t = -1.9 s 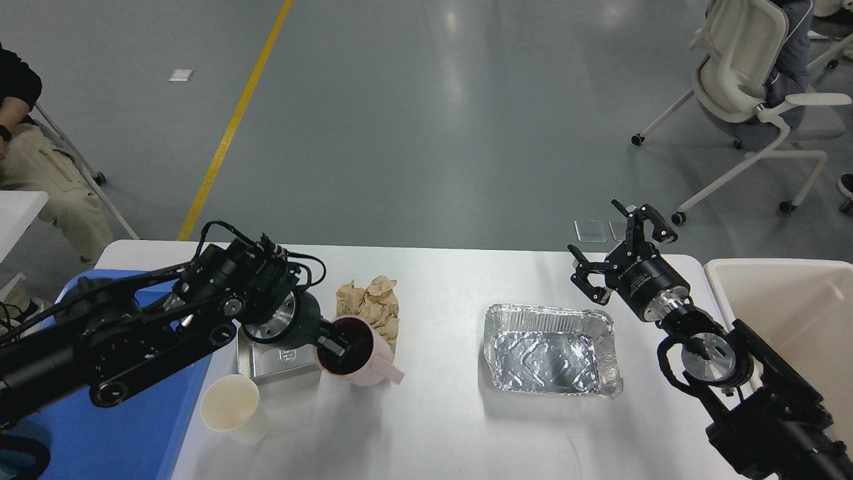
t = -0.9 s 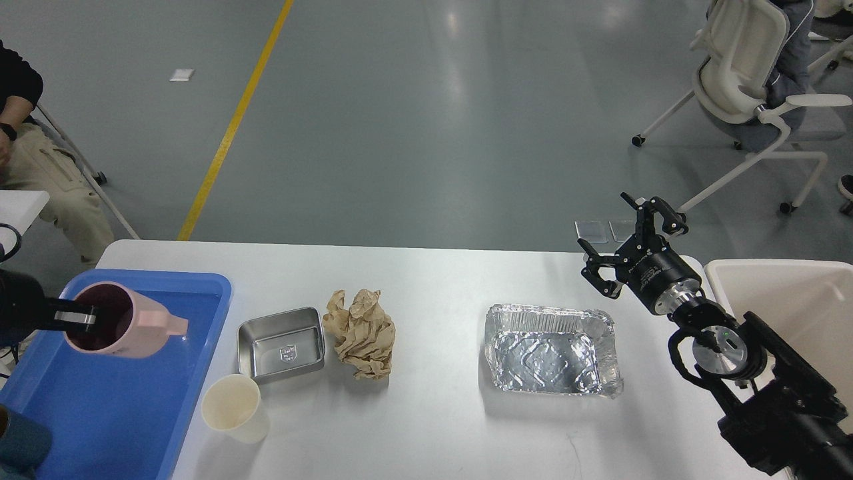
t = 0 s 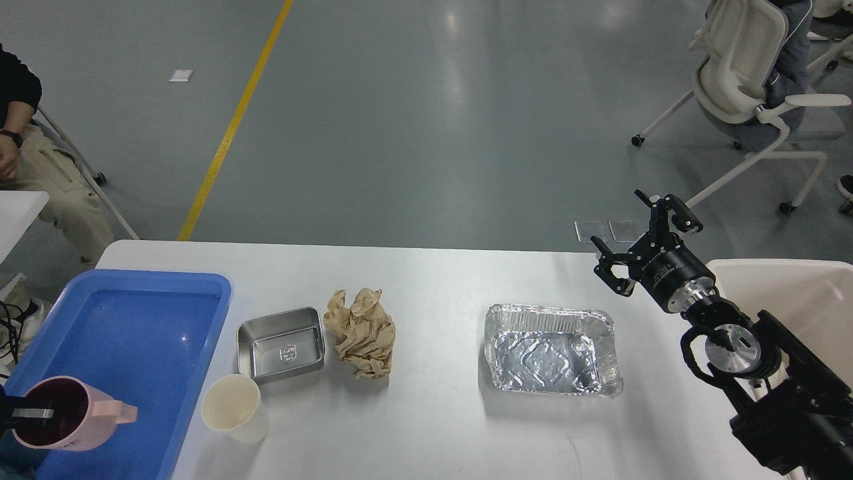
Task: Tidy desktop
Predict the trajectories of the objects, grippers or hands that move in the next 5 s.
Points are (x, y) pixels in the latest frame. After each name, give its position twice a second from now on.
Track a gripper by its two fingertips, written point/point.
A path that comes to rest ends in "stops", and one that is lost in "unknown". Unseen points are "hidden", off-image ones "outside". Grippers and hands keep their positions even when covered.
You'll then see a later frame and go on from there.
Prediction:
pink mug: (76, 415) (114, 429) (128, 438) stops
robot's left gripper: (45, 409)/(45, 409) (89, 426)/(89, 426) (108, 435)/(103, 435) (131, 407)/(72, 421) (53, 219)/(16, 260) outside outside outside outside outside (2, 211)/outside
robot's right gripper: (632, 188)/(593, 230) (631, 193)/(592, 235) (631, 192)/(592, 234) (632, 192)/(593, 234) (629, 195)/(591, 237) (621, 200)/(584, 242) (600, 209)/(566, 252) (603, 212)/(570, 254) (605, 212)/(572, 255) (603, 206)/(570, 249) (587, 209)/(557, 253)

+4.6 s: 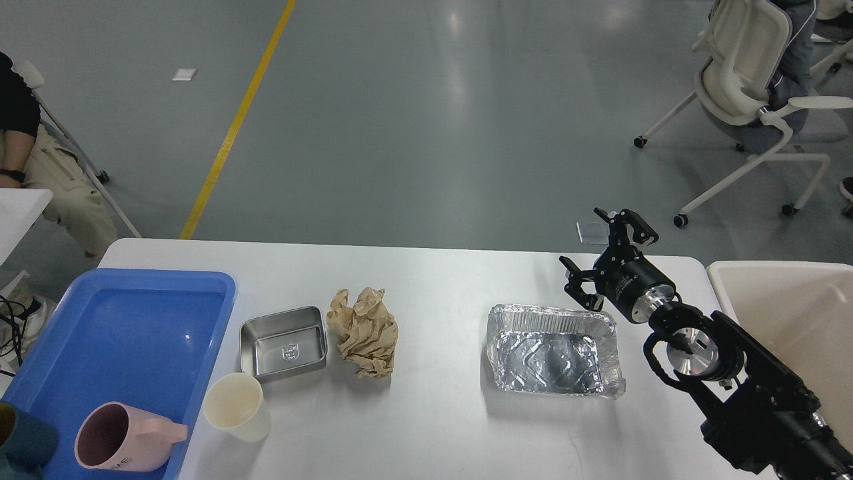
robot's left gripper: outside (1, 206)/outside (16, 205)/(4, 258) (36, 211)/(24, 263) (62, 219)/(50, 270) (109, 270)/(61, 286) (187, 286)/(142, 269) (274, 356)/(249, 317) (301, 377)/(284, 335) (304, 382)/(294, 354) (291, 378)/(291, 378)
robot's right gripper: (593, 207)/(562, 251) (582, 211)/(553, 256) (580, 206)/(551, 251) (576, 208)/(548, 253) (574, 202)/(546, 247) (566, 193)/(537, 239) (560, 186)/(530, 232) (561, 184)/(530, 230) (565, 181)/(533, 227) (565, 183)/(533, 229) (567, 188)/(535, 233)

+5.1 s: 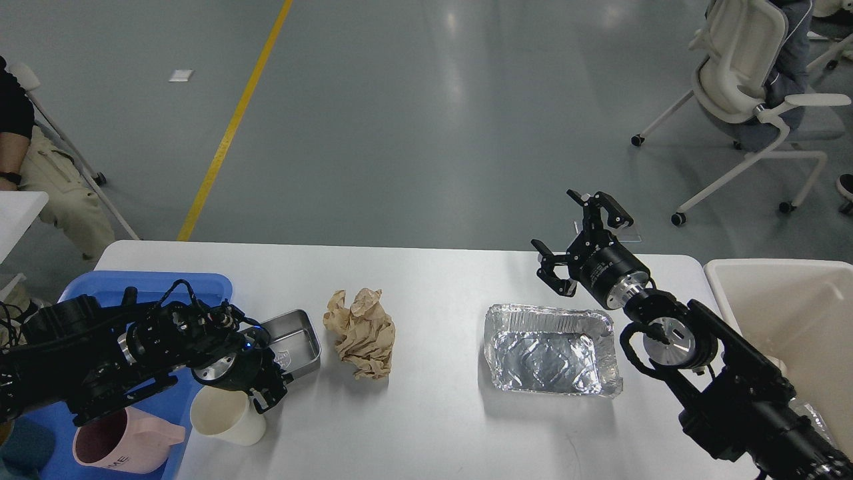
small steel tray: (277, 348) (260, 335) (263, 308) (261, 253) (199, 177) (111, 166) (22, 244) (46, 311) (96, 337) (110, 343) (107, 347)
robot's left gripper: (291, 378)/(291, 378) (274, 362)/(274, 362) (277, 336)/(277, 336) (278, 275)/(278, 275) (221, 202)/(221, 201) (104, 188)/(102, 187) (11, 291)/(10, 290) (85, 336)/(84, 335) (126, 356)/(119, 351) (149, 342)/(105, 322) (134, 252)/(86, 259)

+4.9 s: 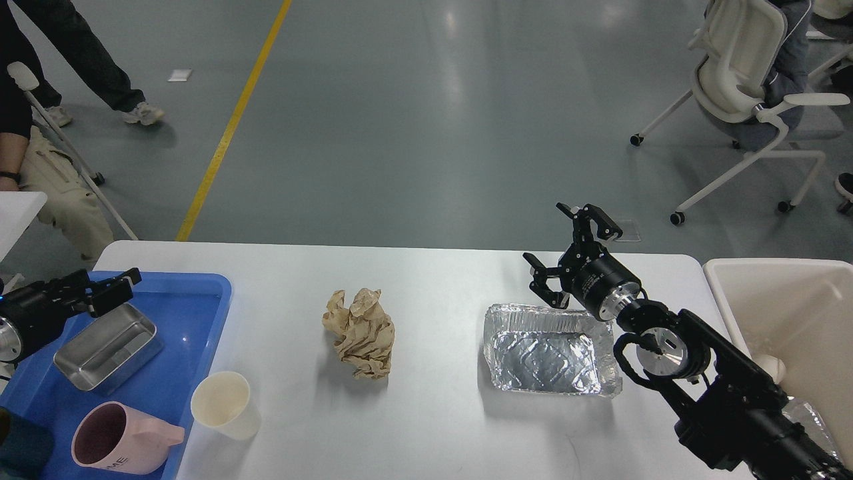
robot's left gripper: (137, 270)/(88, 271) (72, 166)/(49, 207) (114, 182)/(105, 227) (240, 172)/(244, 213) (234, 209)/(245, 254) (223, 223)/(237, 269) (210, 214)/(223, 261) (209, 205)/(225, 251) (217, 210)/(231, 257) (212, 211)/(226, 258) (170, 218)/(190, 263)
robot's right gripper: (555, 202)/(525, 247) (562, 202)/(534, 248) (582, 215)/(555, 261) (639, 209)/(612, 255) (695, 185)/(669, 234) (735, 158)/(708, 210) (692, 177)/(697, 224) (756, 258)/(796, 290) (850, 299)/outside (740, 347)/(786, 372) (640, 367)/(677, 372)

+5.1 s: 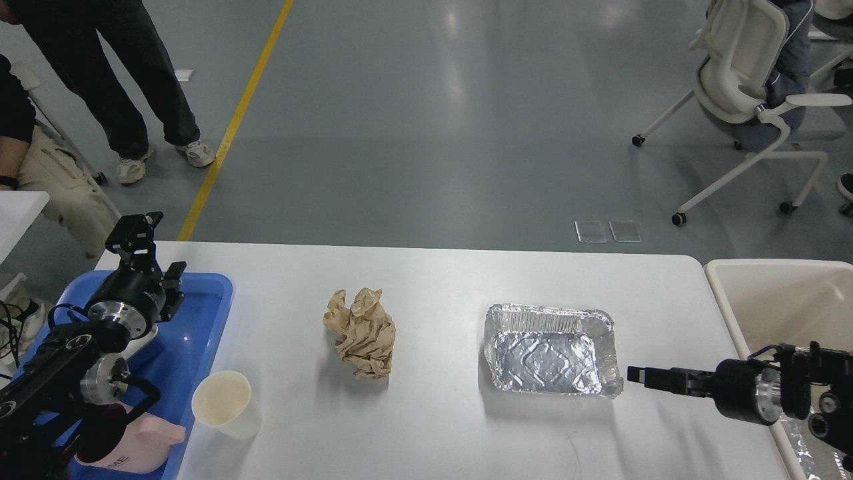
aluminium foil tray: (552, 351) (552, 351) (551, 351) (541, 349) (539, 352) (527, 358) (579, 315) (557, 256) (497, 242) (449, 238) (453, 236)
robot's left gripper: (160, 216)/(181, 261) (153, 222)/(174, 267) (153, 234)/(175, 278) (159, 238)/(180, 282) (164, 243)/(186, 287) (173, 246)/(194, 289) (175, 247)/(196, 291) (186, 247)/(205, 290) (176, 251)/(194, 295) (170, 255)/(189, 298) (158, 236)/(170, 283)
robot's right gripper: (626, 371)/(662, 374) (591, 372)/(627, 373) (569, 364)/(604, 365) (553, 367)/(588, 368) (564, 382)/(564, 382) (574, 361)/(574, 361) (624, 325)/(624, 325) (619, 268)/(619, 268) (518, 257)/(518, 257) (505, 260)/(505, 260) (508, 256)/(508, 256)

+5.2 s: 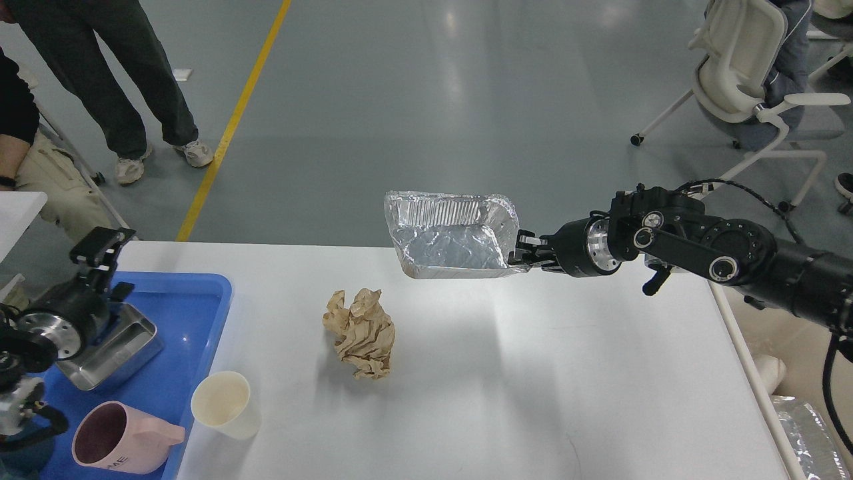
white paper cup: (225, 405) (225, 405) (225, 405) (225, 405) (225, 405) (225, 405) (225, 405) (225, 405) (220, 400) (206, 308) (192, 210)
aluminium foil tray: (454, 235) (444, 242) (437, 242) (427, 237) (417, 237) (415, 237) (416, 234) (413, 231) (412, 229) (413, 237) (414, 246)
robot's left gripper: (110, 238)/(102, 287) outside outside (112, 321)/(77, 270) (179, 373)/(156, 323) (240, 369)/(221, 323) (233, 390)/(215, 344) (225, 386)/(217, 363) (219, 377)/(219, 377) (212, 353)/(212, 353) (192, 253)/(191, 252)
robot's right gripper: (505, 259)/(505, 259) (491, 266)/(491, 266) (490, 263)/(490, 263) (483, 257)/(483, 257) (468, 258)/(468, 258) (471, 257)/(471, 257) (471, 255)/(471, 255) (472, 254)/(472, 254) (465, 254)/(465, 254) (465, 259)/(465, 259) (469, 268)/(469, 268)

